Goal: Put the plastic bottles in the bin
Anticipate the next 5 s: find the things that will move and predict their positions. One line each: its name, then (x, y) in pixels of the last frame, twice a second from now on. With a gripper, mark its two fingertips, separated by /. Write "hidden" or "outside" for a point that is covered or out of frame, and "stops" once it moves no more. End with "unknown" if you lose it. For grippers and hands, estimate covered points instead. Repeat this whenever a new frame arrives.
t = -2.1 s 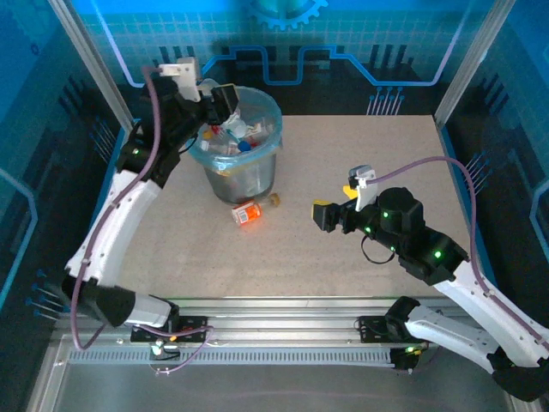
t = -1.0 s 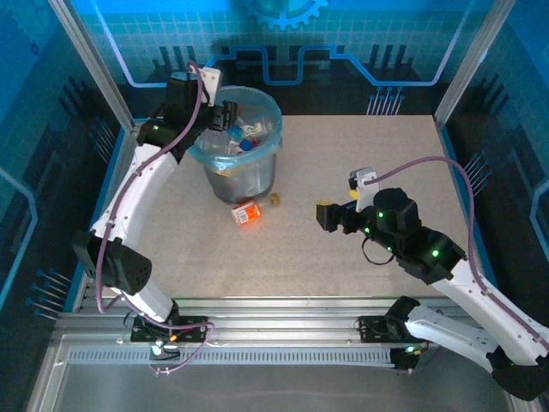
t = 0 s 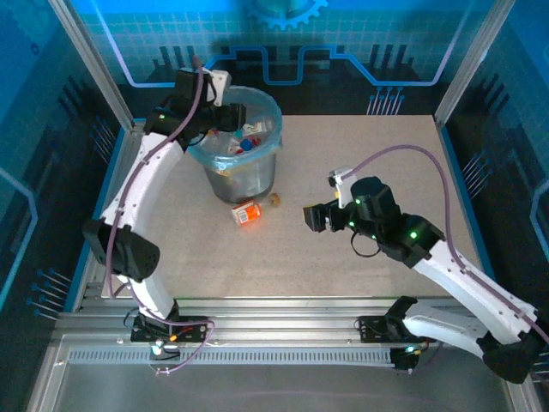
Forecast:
clear bottle with orange label: (254, 209) (254, 209) (254, 210) (255, 216) (255, 224) (274, 233) (305, 222) (327, 219) (326, 222) (319, 215) (308, 206)
robot's left gripper: (219, 109)/(240, 113) (183, 154)/(213, 162) (170, 193)/(202, 198) (166, 194)/(199, 198) (166, 195)/(199, 199) (178, 189)/(205, 192) (262, 178)/(282, 185) (303, 180)/(313, 189) (314, 193)/(320, 203) (313, 207)/(318, 215) (309, 190)/(317, 198)
robot's right gripper: (308, 207)/(336, 195) (267, 239)/(276, 209) (252, 235)/(253, 207) (251, 224)/(253, 199) (254, 228)/(254, 209) (274, 242)/(276, 225) (305, 225)/(317, 209) (320, 230)/(332, 215) (318, 234)/(329, 219) (309, 226)/(320, 211) (297, 216)/(307, 198)

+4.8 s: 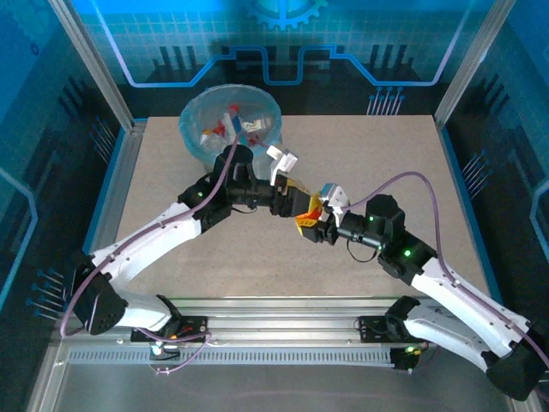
clear bottle with orange label: (308, 207) (307, 205) (267, 157) (220, 104) (204, 100) (207, 114) (208, 119) (209, 124) stops
robot's left gripper: (310, 194)/(318, 202) (308, 190)/(316, 198) (252, 133)/(266, 135) (188, 64)/(209, 63) (196, 90)/(215, 91) (194, 92)/(217, 92) (199, 103)/(219, 103) (201, 107)/(223, 106) (182, 98)/(209, 96) (153, 186)/(183, 180) (161, 206)/(189, 200)
robot's right gripper: (298, 218)/(308, 201) (297, 216)/(307, 199) (309, 212)/(331, 187) (321, 216)/(346, 194) (322, 218)/(347, 196) (320, 218)/(346, 196) (319, 218)/(344, 196) (318, 214)/(343, 193) (323, 204)/(352, 184) (369, 199)/(400, 196) (361, 205)/(389, 202)

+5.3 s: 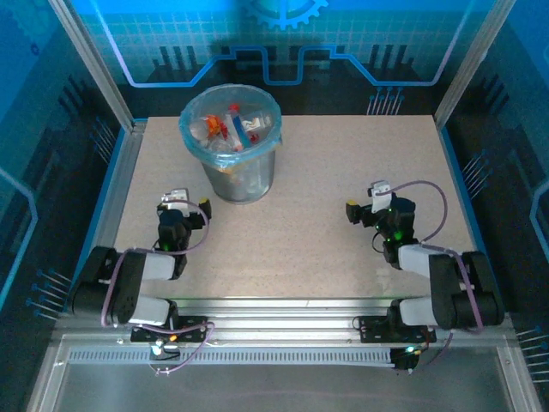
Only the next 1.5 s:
robot's left gripper: (173, 201)/(201, 199) (171, 191)/(200, 188) stops

